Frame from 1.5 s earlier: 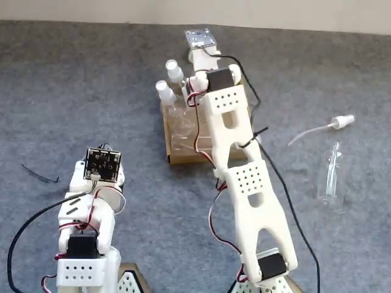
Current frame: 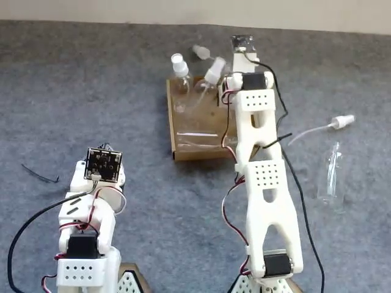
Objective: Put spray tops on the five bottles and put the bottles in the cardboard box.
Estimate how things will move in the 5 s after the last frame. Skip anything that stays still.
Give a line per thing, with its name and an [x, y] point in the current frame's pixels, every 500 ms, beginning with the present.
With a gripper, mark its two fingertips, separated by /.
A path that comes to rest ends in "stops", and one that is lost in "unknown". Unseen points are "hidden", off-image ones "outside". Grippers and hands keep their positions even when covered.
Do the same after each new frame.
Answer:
clear bottle with spray top: [180, 85] [177, 78] [180, 83] [183, 88] stops
clear bottle with spray top: [201, 93] [189, 94] [188, 94] [203, 108] [210, 116] stops
clear bottle without top: [238, 87] [218, 79] [213, 70] [217, 49] [222, 35] [230, 67] [233, 117] [239, 149] [240, 170] [236, 175] [233, 177]
white spray top with tube: [209, 56] [203, 54] [197, 56] [194, 60] stops
left gripper: [101, 146]/[108, 146] [101, 146]/[108, 146] [101, 146]/[108, 146] [101, 146]/[108, 146] [101, 146]/[108, 146] [101, 146]/[108, 146] [101, 146]/[108, 146] [101, 156]/[108, 156] [102, 162]/[108, 162] [102, 180]/[108, 181] [103, 198]/[109, 198]
right gripper: [230, 90]/[250, 89] [212, 84]/[233, 82] [207, 76]/[228, 73] [209, 60]/[232, 58] [211, 52]/[235, 50] [220, 79]/[244, 77] [223, 128]/[246, 125] [228, 162]/[252, 159] [230, 177]/[253, 174] [243, 181]/[261, 180] [257, 184]/[269, 184]

